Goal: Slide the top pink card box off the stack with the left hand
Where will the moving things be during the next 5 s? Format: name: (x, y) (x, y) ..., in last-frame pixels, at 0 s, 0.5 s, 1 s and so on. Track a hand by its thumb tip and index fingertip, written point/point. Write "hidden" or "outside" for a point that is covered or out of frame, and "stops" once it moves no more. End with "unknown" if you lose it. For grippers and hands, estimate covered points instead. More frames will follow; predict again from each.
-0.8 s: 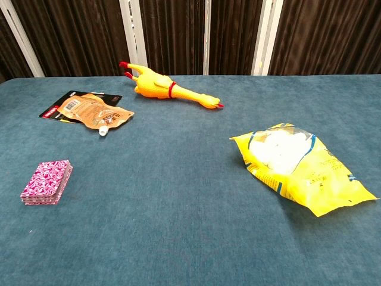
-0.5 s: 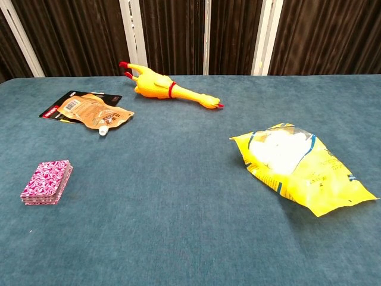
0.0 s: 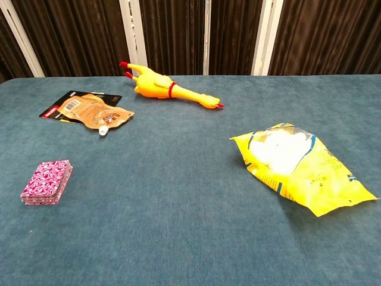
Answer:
pink patterned card packet: (46, 178) (46, 178) (48, 177) (50, 177) (61, 171) (95, 175) (104, 182) (107, 186) (111, 182) (120, 176) (149, 185)
pink patterned card packet: (46, 181) (46, 181) (48, 180) (50, 180) (61, 173) (95, 177) (104, 184) (107, 188) stops
left robot hand: outside (15, 203)/(49, 150) (27, 201)/(57, 154) (36, 200)/(62, 159) (49, 194)/(74, 152) (82, 198)/(105, 156) (90, 205)/(115, 158) (92, 210)/(118, 161) (98, 203)/(120, 163) (106, 197)/(130, 155) (135, 205)/(159, 158)

